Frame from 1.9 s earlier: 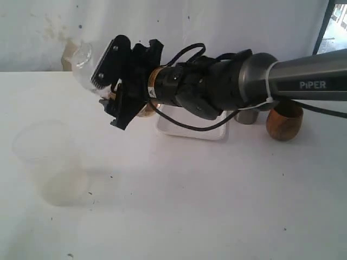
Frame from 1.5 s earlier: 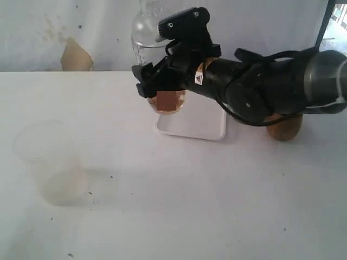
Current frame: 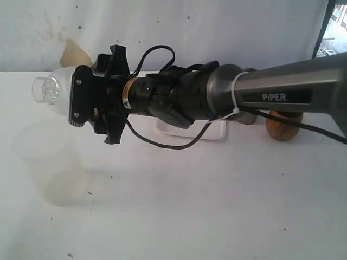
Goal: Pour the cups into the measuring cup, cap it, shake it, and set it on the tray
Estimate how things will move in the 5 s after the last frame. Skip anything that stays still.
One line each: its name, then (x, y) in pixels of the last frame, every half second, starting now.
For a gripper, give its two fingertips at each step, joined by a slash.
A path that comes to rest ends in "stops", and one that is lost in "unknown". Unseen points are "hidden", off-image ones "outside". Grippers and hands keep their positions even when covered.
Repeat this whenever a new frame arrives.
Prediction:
clear plastic shaker measuring cup: (92, 93) (86, 91) (82, 91) (78, 90) (75, 88) (71, 76) (79, 71) (79, 69) (76, 65) (73, 60) (68, 52)
robot's right gripper: (91, 115)/(94, 71) (90, 107)/(81, 65) (94, 107)/(74, 70) (92, 102)/(67, 67) (86, 99)/(56, 67) (82, 85)/(52, 50) (90, 83)/(64, 47) (91, 81)/(62, 47) (88, 75)/(56, 43) (84, 69)/(51, 38) (81, 62)/(46, 31)

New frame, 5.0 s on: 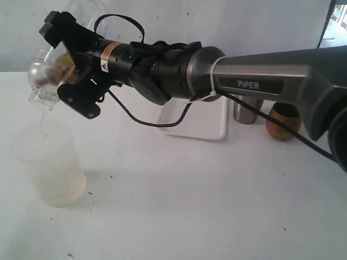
clear plastic shaker measuring cup: (67, 51) (65, 48) (62, 45) (59, 41) (55, 40) (54, 39) (51, 39) (46, 41) (42, 42) stops
robot's right gripper: (80, 60)/(45, 30) (79, 54)/(41, 26) (74, 46)/(34, 19) (72, 41)/(30, 16) (69, 38)/(26, 15) (68, 37)/(24, 15) (65, 31)/(19, 12) (63, 32)/(17, 16) (56, 35)/(7, 21) stops

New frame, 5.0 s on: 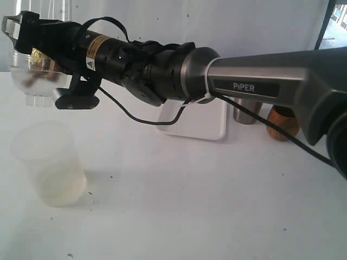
clear plastic shaker measuring cup: (41, 43) (54, 32) (115, 18) (187, 4) (213, 33) (204, 65) (204, 53) (199, 66) (188, 83) (187, 86) (187, 87)
robot's right gripper: (55, 35)/(6, 23) (62, 35)/(25, 0) (96, 9)/outside outside (202, 31)/(237, 27) (185, 70)/(214, 67) (185, 41)/(218, 38) (177, 69)/(207, 66) (169, 84)/(198, 79) (169, 82)/(199, 78) (171, 52)/(204, 46)

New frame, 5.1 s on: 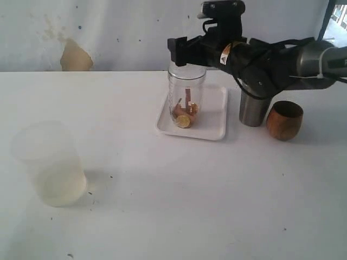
robot's right gripper: (171, 42)/(205, 35) outside outside outside outside outside outside outside outside outside outside

